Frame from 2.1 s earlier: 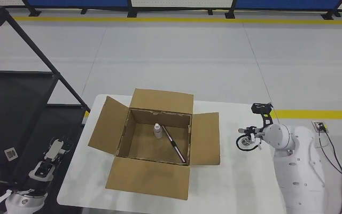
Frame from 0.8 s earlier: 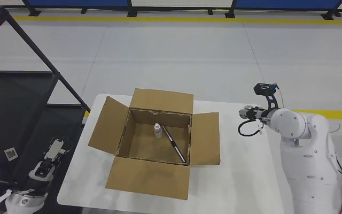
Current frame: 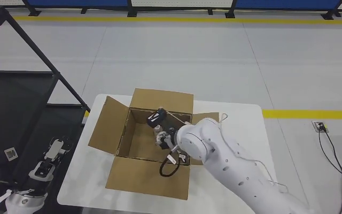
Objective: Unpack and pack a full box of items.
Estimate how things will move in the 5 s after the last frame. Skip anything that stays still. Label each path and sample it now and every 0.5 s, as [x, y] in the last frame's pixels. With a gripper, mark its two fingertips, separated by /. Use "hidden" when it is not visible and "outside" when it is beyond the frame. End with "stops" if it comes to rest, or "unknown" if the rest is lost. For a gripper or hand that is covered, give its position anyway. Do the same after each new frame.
robot's left gripper: [65, 138]/[58, 142] [65, 138]/[58, 142] [65, 138]/[58, 142] [65, 138]/[58, 142] [57, 134]/[58, 131] [84, 131]/[89, 128] [99, 131]/[106, 131] [116, 134]/[125, 136] [127, 137]/[137, 138] [130, 137]/[141, 135] [132, 137]/[143, 135]
robot's right gripper: [158, 143]/[167, 135] [158, 145]/[167, 139] [156, 145]/[168, 139] [150, 145]/[172, 134] [149, 141]/[175, 127] [187, 129]/[211, 121] [217, 123]/[228, 129] [209, 130]/[217, 135] [190, 129]/[194, 130] [165, 140]/[176, 136] [156, 143]/[172, 138]

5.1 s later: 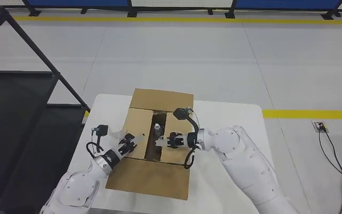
cardboard box: [154, 143] [154, 143] [154, 143] [154, 143] [154, 143] [154, 143] [154, 137] [154, 133] [154, 137] [154, 139] [154, 140]
robot's left gripper: [132, 137]/[144, 134] [132, 136]/[144, 133] [115, 132]/[125, 133] [97, 162]/[105, 167] [112, 180]/[120, 194] [112, 174]/[117, 187] [113, 168]/[118, 181] [112, 161]/[118, 172] [115, 148]/[124, 157] [123, 141]/[136, 149] [128, 137]/[142, 143]
robot's right gripper: [155, 143]/[172, 139] [154, 144]/[170, 140] [156, 140]/[172, 134] [161, 131]/[176, 129] [184, 101]/[197, 108] [185, 98]/[198, 108] [181, 96]/[189, 107] [190, 92]/[191, 102] [190, 90]/[189, 96] [177, 103]/[179, 107] [163, 114]/[173, 121]

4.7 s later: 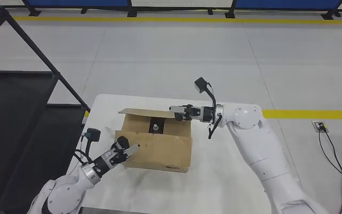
robot's left gripper: [125, 139]/[139, 146] [130, 135]/[144, 140] [132, 131]/[146, 133] [92, 125]/[99, 120] [77, 139]/[79, 131] [102, 144]/[106, 131] [117, 141]/[114, 125] [111, 135]/[104, 119] [86, 137]/[76, 123] [106, 146]/[101, 132] [112, 144]/[107, 129]
robot's right gripper: [171, 108]/[176, 113] [162, 116]/[171, 125] [162, 118]/[169, 130] [163, 122]/[170, 133] [162, 123]/[169, 133] [161, 121]/[170, 130] [161, 120]/[170, 130] [162, 120]/[171, 130] [162, 119]/[171, 129] [160, 119]/[170, 129] [164, 116]/[169, 121]

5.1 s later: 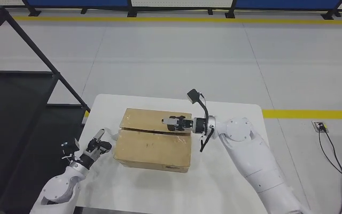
strip of clear tape: [113, 135] [113, 135] [114, 133] [107, 128] [99, 123] [108, 129] [115, 134] stops
robot's left gripper: [108, 144]/[102, 129] [111, 146]/[106, 131] [118, 138]/[108, 122] [108, 129]/[95, 116] [103, 131]/[89, 119] [90, 137]/[75, 126] [93, 149]/[82, 136] [109, 147]/[106, 132] [84, 140]/[101, 136] [77, 146]/[108, 149] [88, 141]/[115, 148]
robot's right gripper: [163, 120]/[168, 123] [158, 130]/[166, 134] [161, 125]/[170, 133] [163, 123]/[171, 131] [163, 122]/[171, 131] [162, 121]/[170, 130] [162, 121]/[170, 130] [163, 121]/[171, 130] [163, 121]/[171, 129] [161, 125]/[170, 123] [156, 131]/[168, 132]

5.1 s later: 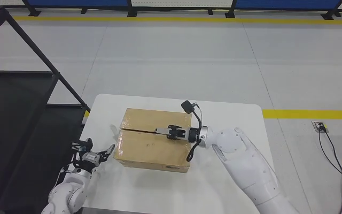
strip of clear tape: [115, 134] [109, 133] [102, 133] [96, 132] [95, 125] [96, 122] [98, 120] [104, 118] [127, 121] [139, 126] [144, 128]
robot's left gripper: [88, 139]/[116, 146] [97, 130]/[124, 136] [84, 129]/[115, 131] [77, 132]/[109, 133] [73, 131]/[108, 131] [73, 129]/[109, 129] [74, 127]/[110, 127] [78, 125]/[114, 127] [88, 123]/[123, 130] [99, 122]/[132, 132] [99, 121]/[132, 132]
robot's right gripper: [157, 130]/[168, 131] [157, 126]/[168, 130] [158, 124]/[169, 129] [158, 123]/[169, 128] [158, 124]/[169, 129] [164, 119]/[169, 123] [158, 124]/[166, 134] [157, 125]/[165, 135] [159, 124]/[166, 134] [164, 122]/[169, 132] [170, 113]/[174, 123]

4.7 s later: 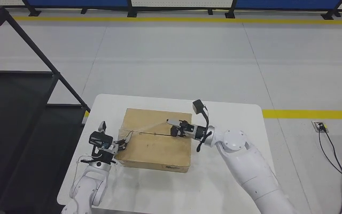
robot's left gripper: [101, 121]/[134, 132] [97, 121]/[131, 131] [92, 121]/[127, 129] [81, 123]/[118, 129] [80, 123]/[117, 129] [84, 121]/[119, 128] [94, 119]/[126, 128] [97, 120]/[129, 129] [99, 120]/[130, 129] stops
robot's right gripper: [168, 120]/[172, 129] [169, 110]/[176, 123] [165, 111]/[177, 127] [164, 109]/[175, 127] [164, 114]/[168, 121] [164, 117]/[165, 118] [166, 117]/[166, 117] [169, 122]/[169, 122] [170, 126]/[170, 126] [168, 124]/[177, 128] [166, 111]/[182, 116]

